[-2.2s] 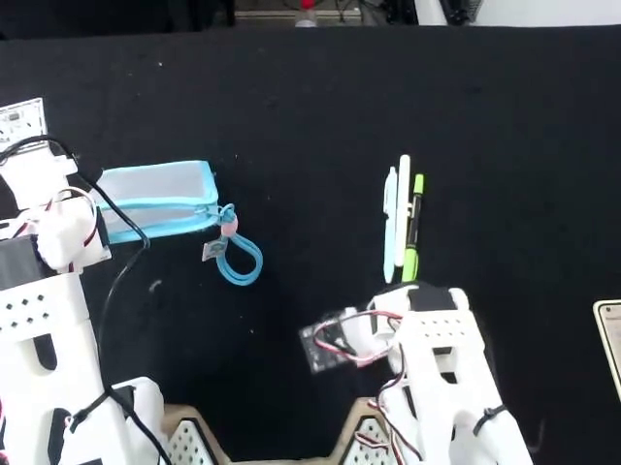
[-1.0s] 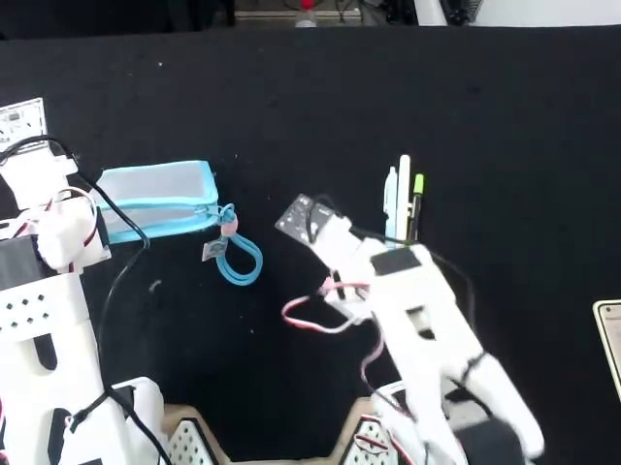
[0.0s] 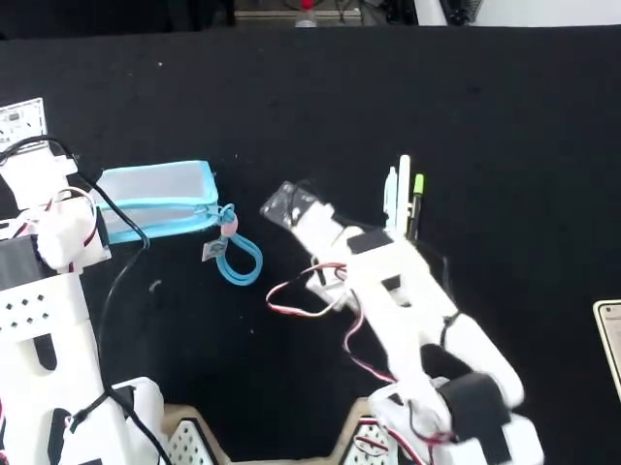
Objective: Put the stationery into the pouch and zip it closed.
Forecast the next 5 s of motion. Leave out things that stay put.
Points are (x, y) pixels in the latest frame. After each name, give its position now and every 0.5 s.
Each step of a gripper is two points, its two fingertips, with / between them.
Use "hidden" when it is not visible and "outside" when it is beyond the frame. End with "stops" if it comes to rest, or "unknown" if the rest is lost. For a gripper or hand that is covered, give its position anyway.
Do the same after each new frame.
blue mesh zipper pouch: (151, 201) (156, 202) (171, 202) (186, 202) (209, 207) (224, 211) (228, 222) (231, 228) stops
pink and white eraser: hidden hidden hidden (265, 238) (246, 242) (237, 243) (245, 235) (248, 232) (244, 235) (242, 243) (235, 223)
left gripper: (91, 219)/(95, 213) (96, 219)/(100, 214) (112, 221)/(116, 215) (127, 222)/(132, 217) (148, 225)/(153, 220) (162, 227)/(167, 223) (161, 231)/(166, 227) stops
right gripper: (330, 285)/(344, 266) (334, 268)/(352, 251) (286, 248)/(306, 230) (238, 229)/(260, 208) (223, 240)/(243, 219) (216, 245)/(235, 223) (226, 237)/(245, 216) (230, 233)/(249, 213) (226, 237)/(244, 216) (222, 250)/(246, 218) (253, 243)/(272, 222)

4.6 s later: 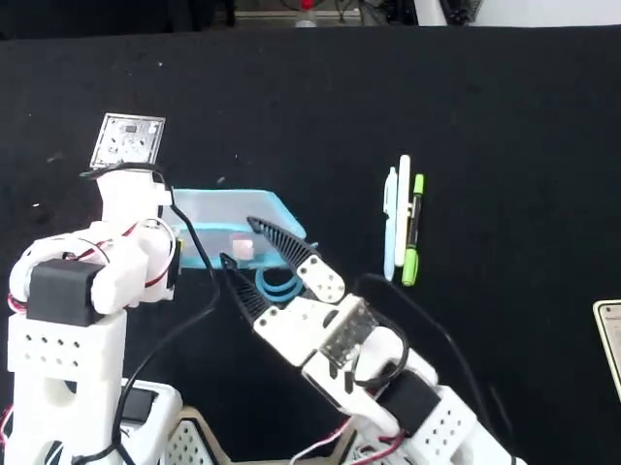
pink and white eraser: (242, 245) (234, 217) (232, 211) stops
light blue pen: (390, 225) (390, 225) (390, 225) (390, 225) (390, 225) (390, 225) (390, 225) (390, 227) (390, 239) (387, 265) (382, 301)
right gripper: (221, 254)/(247, 218) (261, 241)/(278, 224) (328, 214)/(346, 206) (378, 201)/(400, 198) (392, 192)/(415, 190) (385, 184)/(405, 184) (381, 182)/(399, 182) (380, 183)/(397, 182) (376, 193)/(391, 190) (367, 220)/(383, 216) (356, 259)/(372, 252)

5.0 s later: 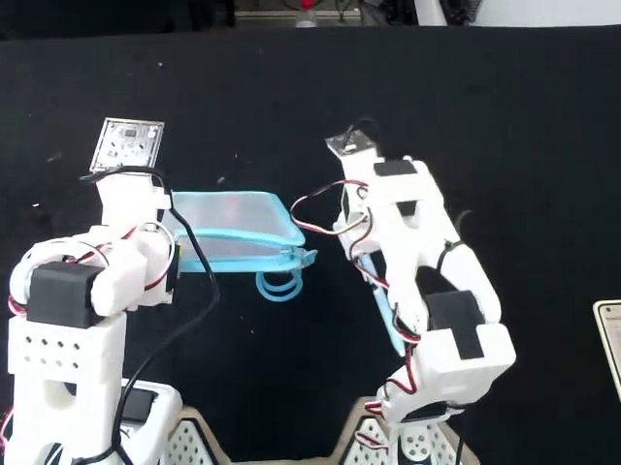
light blue pen: (382, 301) (382, 300) (384, 266) (342, 255) (280, 245) (245, 244) (222, 250) hidden hidden hidden hidden
right gripper: (356, 259)/(372, 252) (355, 257)/(371, 250) (358, 214)/(376, 207) (319, 232)/(338, 216) (260, 249)/(280, 226) (226, 252)/(242, 230) (208, 264)/(220, 244) (234, 277)/(248, 248) (329, 216)/(351, 200) (398, 197)/(427, 195) (400, 179)/(424, 179)

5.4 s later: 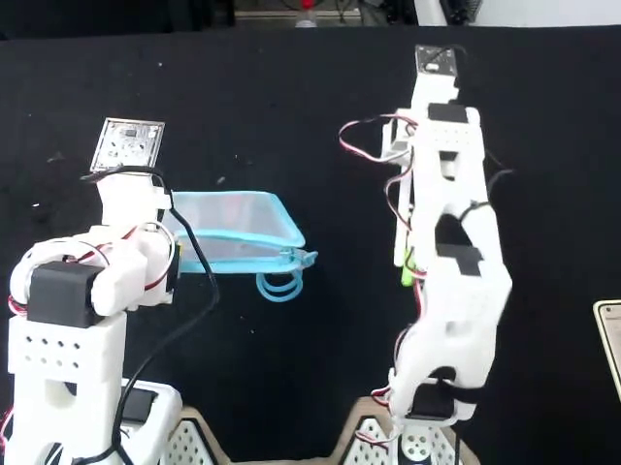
white pen: (403, 210) (403, 210) (401, 211) (396, 217) (394, 252) (395, 273) (396, 277) (394, 268) (360, 245) (290, 242) (256, 234)
right gripper: (400, 173)/(421, 174) (398, 171)/(417, 172) (396, 172)/(412, 173) (393, 177)/(408, 178) (382, 209)/(398, 208) (378, 230)/(394, 227) (379, 235)/(394, 231) (371, 220)/(388, 216) (334, 227)/(356, 213) (286, 244)/(306, 223) (257, 241)/(274, 220)

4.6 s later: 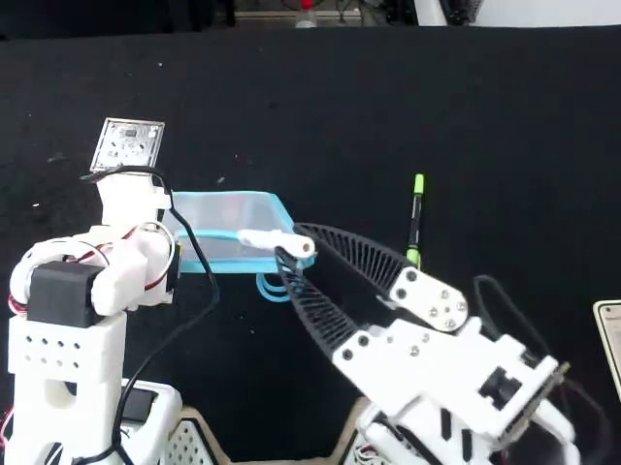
white pen: (275, 242) (251, 232) (264, 237) (256, 246) (246, 259) (232, 264) hidden hidden hidden hidden hidden
right gripper: (277, 248)/(295, 226) (252, 239)/(269, 219) (266, 249)/(284, 227) (260, 258)/(276, 237) (257, 277)/(274, 254) (227, 282)/(240, 260) (224, 282)/(236, 259) (302, 245)/(317, 229) (408, 215)/(433, 213) (407, 198)/(431, 199) (406, 193)/(425, 194)

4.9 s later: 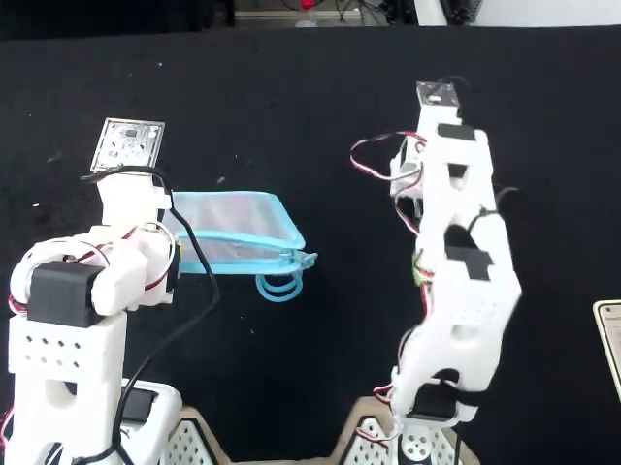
green and black highlighter: (418, 231) hidden hidden (408, 288) (400, 286) (372, 270) (344, 255) (316, 243) (291, 250) (266, 253) (238, 245)
right gripper: (407, 192)/(427, 193) (403, 200)/(419, 198) (385, 231)/(399, 226) (382, 246)/(396, 240) (370, 248)/(383, 241) (342, 240)/(358, 229) (315, 231)/(333, 218) (290, 229)/(309, 212) (277, 248)/(294, 230) (259, 261)/(274, 242) (222, 248)/(235, 232)

